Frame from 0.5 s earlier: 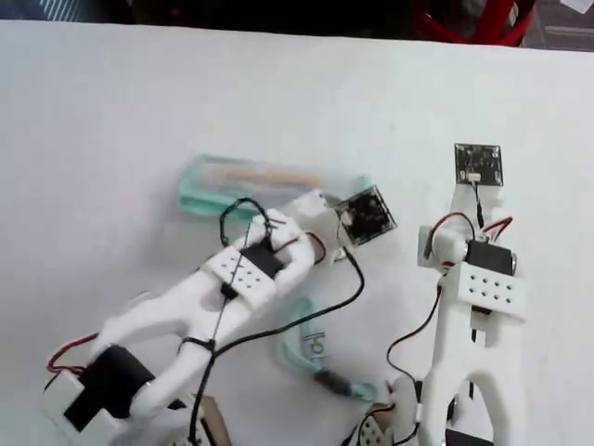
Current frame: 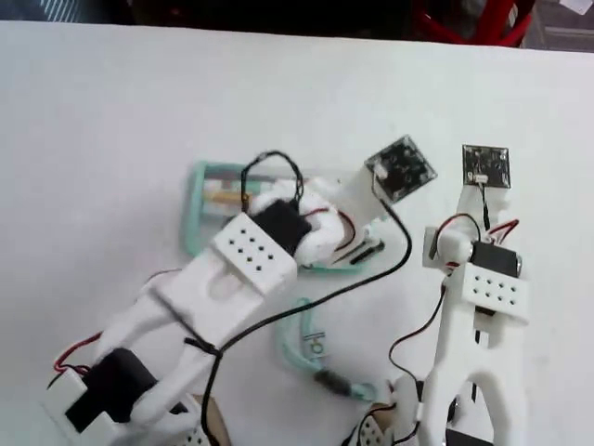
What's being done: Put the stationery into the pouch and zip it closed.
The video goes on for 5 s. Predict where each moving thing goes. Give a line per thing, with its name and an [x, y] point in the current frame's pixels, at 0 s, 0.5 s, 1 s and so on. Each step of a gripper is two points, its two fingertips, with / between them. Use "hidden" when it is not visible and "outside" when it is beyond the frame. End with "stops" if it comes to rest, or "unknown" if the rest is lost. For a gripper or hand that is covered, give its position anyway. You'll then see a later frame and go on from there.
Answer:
left gripper: [345, 226]/[358, 244] [190, 256]/[201, 266] [36, 286]/[44, 288] [112, 218]/[118, 219] [157, 223]/[163, 223] [163, 261]/[170, 261] [170, 308]/[176, 308] stops
right gripper: [436, 252]/[444, 253] [443, 249]/[452, 249] [450, 247]/[460, 244] [430, 282]/[439, 280] [414, 221]/[421, 221] [398, 270]/[406, 270] [382, 306]/[390, 305] stops

